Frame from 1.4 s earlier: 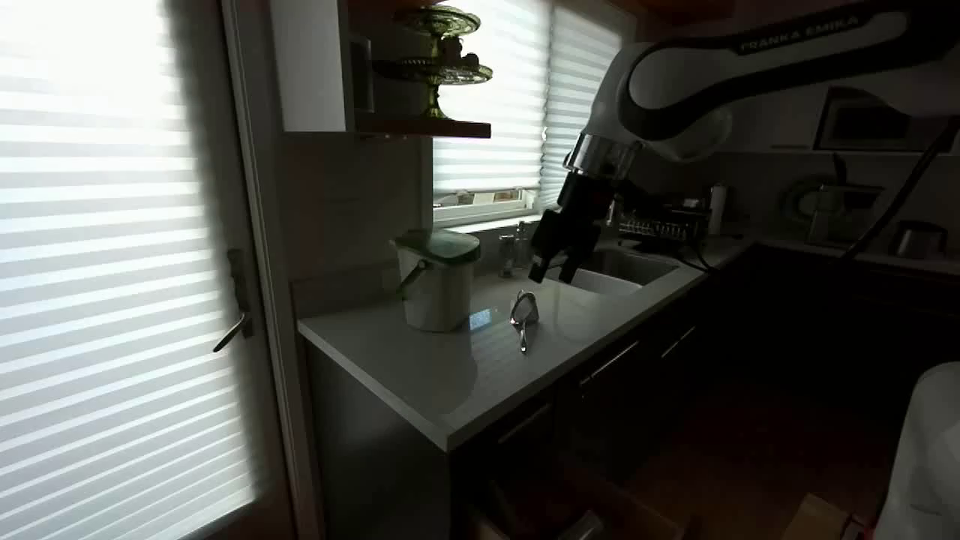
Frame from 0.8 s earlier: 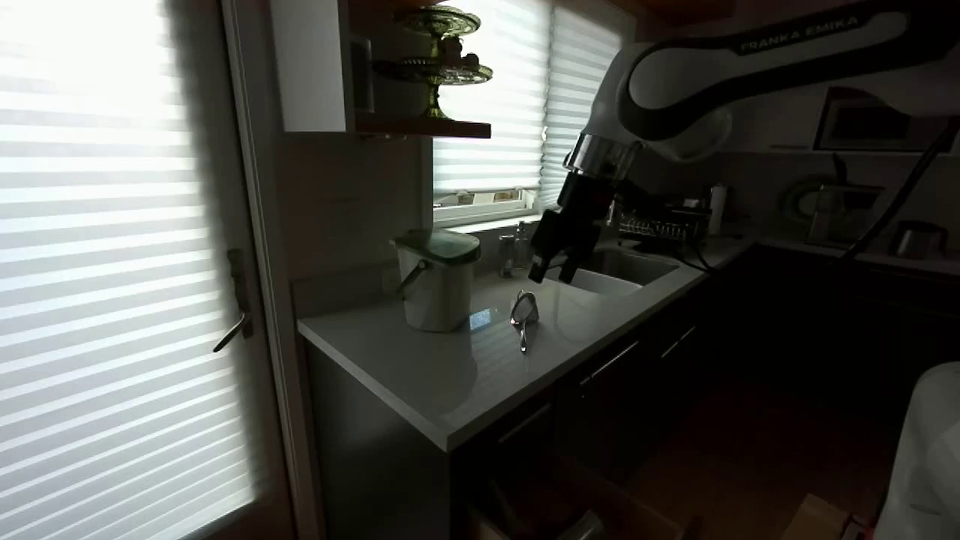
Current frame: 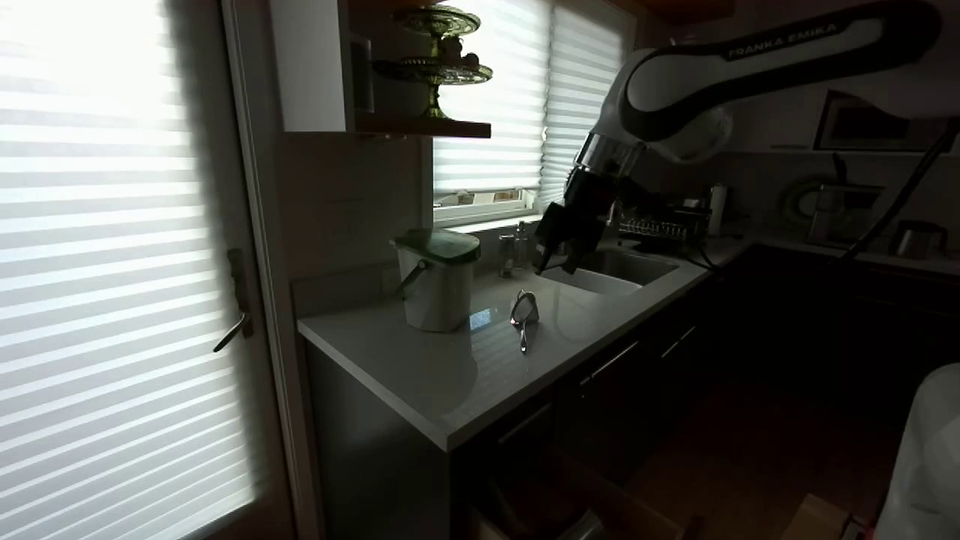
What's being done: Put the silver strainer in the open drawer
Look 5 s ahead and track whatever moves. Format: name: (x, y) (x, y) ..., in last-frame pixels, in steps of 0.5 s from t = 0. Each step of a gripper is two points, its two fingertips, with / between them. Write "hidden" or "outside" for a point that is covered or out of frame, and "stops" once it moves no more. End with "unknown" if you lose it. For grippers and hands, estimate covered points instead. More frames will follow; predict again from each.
silver strainer: (523, 318) (523, 318) (523, 318) (523, 318) (523, 318) (523, 318) (523, 318) (520, 316) (524, 315) (544, 330) (574, 363)
gripper: (567, 272)/(540, 270) (585, 273)/(556, 268) (579, 301)/(549, 295) (573, 307)/(544, 300) (566, 317)/(536, 310) (551, 328)/(522, 318) (530, 332)/(510, 323) (516, 332)/(512, 330) (518, 325)/(517, 324) (550, 345)/(549, 344) (589, 385)/(587, 385)

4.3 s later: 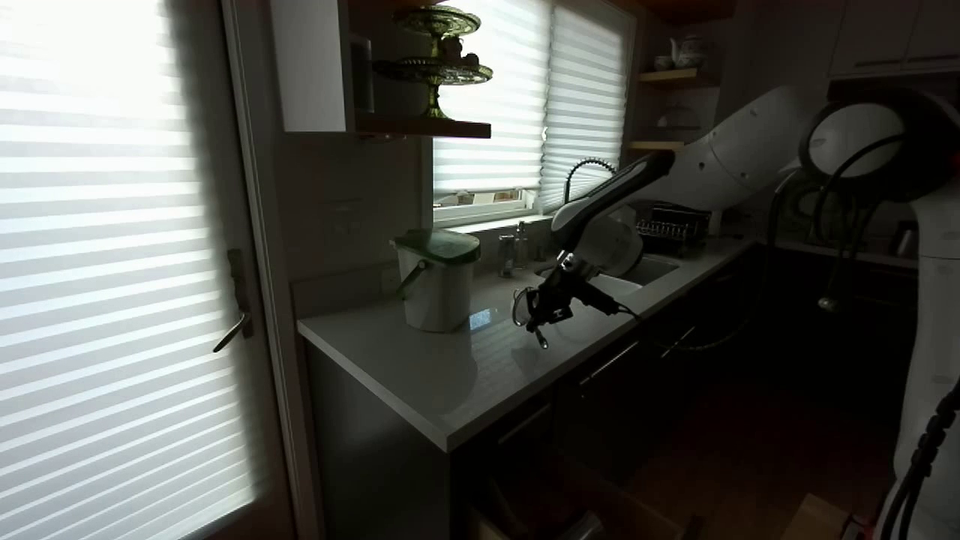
silver strainer: (530, 315) (560, 348) (585, 378) (589, 395) (598, 410) (595, 434) (580, 466) (551, 486) (528, 500) hidden hidden
gripper: (530, 331)/(529, 331) (573, 363)/(572, 362) (588, 395)/(586, 395) (589, 412)/(588, 411) (599, 433)/(598, 432) (596, 455)/(595, 454) (580, 489)/(579, 489) (564, 506)/(563, 505) (551, 512)/(549, 512) (547, 512)/(536, 509) (576, 528)/(542, 525)

